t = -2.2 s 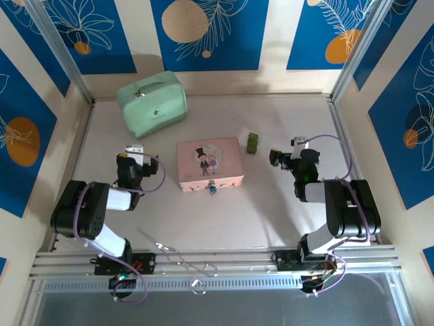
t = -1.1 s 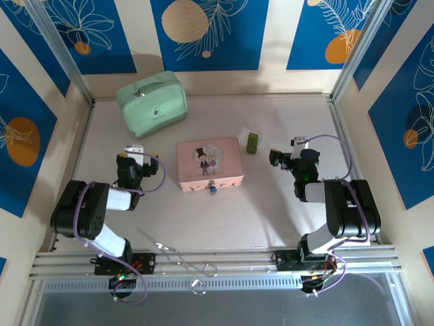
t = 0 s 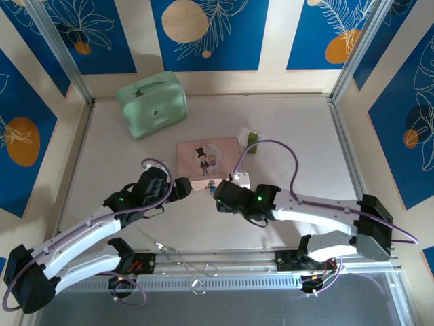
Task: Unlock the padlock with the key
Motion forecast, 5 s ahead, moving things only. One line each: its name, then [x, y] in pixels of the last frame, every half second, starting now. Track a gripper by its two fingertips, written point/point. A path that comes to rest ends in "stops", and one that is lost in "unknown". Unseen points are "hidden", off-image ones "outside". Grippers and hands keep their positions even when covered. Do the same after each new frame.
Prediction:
robot's left gripper: [172, 189]/[188, 184] [182, 191]/[197, 185] [182, 185]/[196, 178] [184, 184]/[198, 178] [183, 184]/[197, 177] [184, 183]/[197, 178] [185, 182]/[198, 177] [184, 181]/[197, 176] [177, 189]/[189, 183] [195, 200]/[201, 196] [206, 196]/[211, 193]
robot's right gripper: [224, 198]/[244, 197] [211, 198]/[226, 196] [208, 190]/[221, 188] [209, 189]/[221, 187] [210, 187]/[220, 185] [209, 185]/[218, 183] [211, 184]/[216, 183] stops

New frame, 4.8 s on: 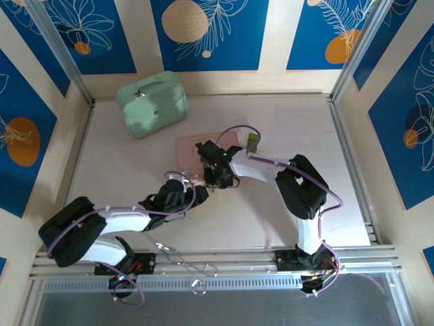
pink illustrated tin box: [208, 158] [208, 158] [207, 157] [208, 157] [208, 156] [209, 156] [209, 155] [208, 152] stops
robot's left gripper: [202, 195]/[208, 192] [205, 196]/[210, 194] [209, 193]/[213, 191] [207, 192]/[212, 190] [207, 192]/[210, 190] [209, 189]/[210, 189] [210, 190]/[210, 190] [209, 187]/[209, 187] stops
robot's right gripper: [212, 186]/[216, 186] [210, 186]/[215, 186] [209, 184]/[213, 185] [208, 183]/[212, 184] [208, 183]/[213, 184] [209, 183]/[213, 183] [209, 184]/[221, 186] [208, 180]/[218, 183] [205, 176]/[214, 179] stops

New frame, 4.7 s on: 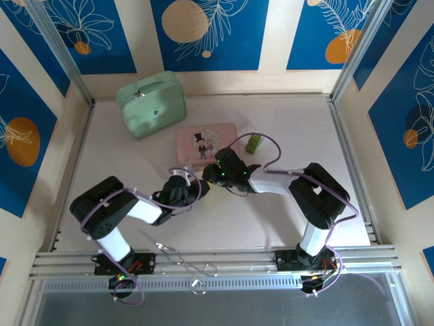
robot's left gripper: [209, 183]/[209, 183] [209, 183]/[209, 183] [200, 188]/[209, 183] [201, 186]/[207, 183] [206, 183]/[208, 182] [208, 182]/[208, 182] [208, 181]/[208, 181] [207, 181]/[208, 180] [202, 181]/[208, 178] [206, 180]/[209, 179] [210, 179]/[210, 179]

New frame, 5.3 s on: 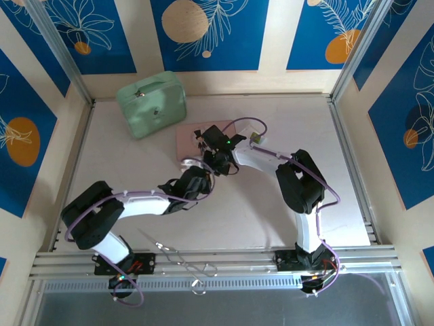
pink illustrated tin box: [207, 147] [207, 150] [206, 149] [202, 153] [199, 157] stops
small metal keys: hidden [211, 179] hidden hidden hidden [198, 194] [199, 194] hidden hidden hidden hidden
robot's left gripper: [208, 177]/[208, 177] [210, 183]/[210, 183] [204, 181]/[204, 181] [203, 180]/[213, 185] [162, 190]/[183, 188] [168, 190]/[185, 183] [167, 189]/[182, 181] [167, 188]/[180, 180] [167, 187]/[180, 179] [163, 176]/[179, 170] [159, 169]/[173, 162]
robot's right gripper: [206, 172]/[210, 173] [209, 178]/[212, 179] [204, 175]/[207, 177] [203, 176]/[207, 178] [197, 184]/[201, 185] [196, 189]/[200, 189] [198, 189]/[201, 189] [198, 189]/[203, 189] [206, 198]/[218, 196] [211, 185]/[221, 184] [199, 185]/[209, 183]

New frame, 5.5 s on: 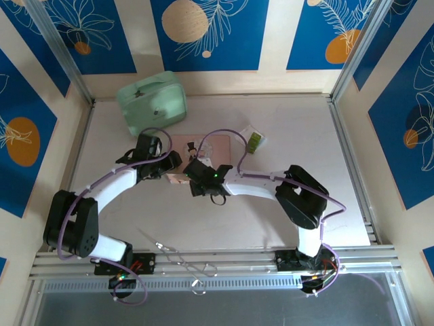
robot's right gripper: [198, 186]/[211, 183] [199, 188]/[210, 183] [202, 184]/[206, 182] [204, 185]/[211, 182] [204, 185]/[212, 180] [210, 182]/[210, 182] [206, 184]/[212, 179] [207, 184]/[215, 180] [210, 179]/[211, 179] [207, 181]/[211, 181] [200, 182]/[207, 181]

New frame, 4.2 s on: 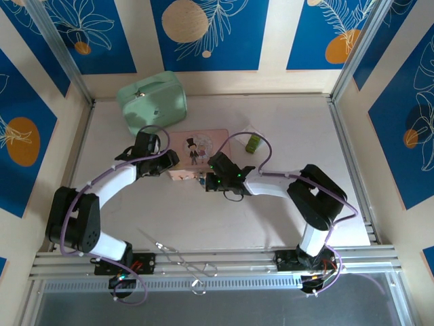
robot's right gripper: [210, 182]/[210, 182] [205, 182]/[212, 182] [201, 182]/[206, 181] [205, 180]/[206, 180] [207, 184]/[212, 181] [208, 181]/[213, 179] [212, 175]/[213, 175] [211, 176]/[212, 176] [206, 178]/[206, 178] [198, 180]/[198, 180] [195, 178]/[197, 178]

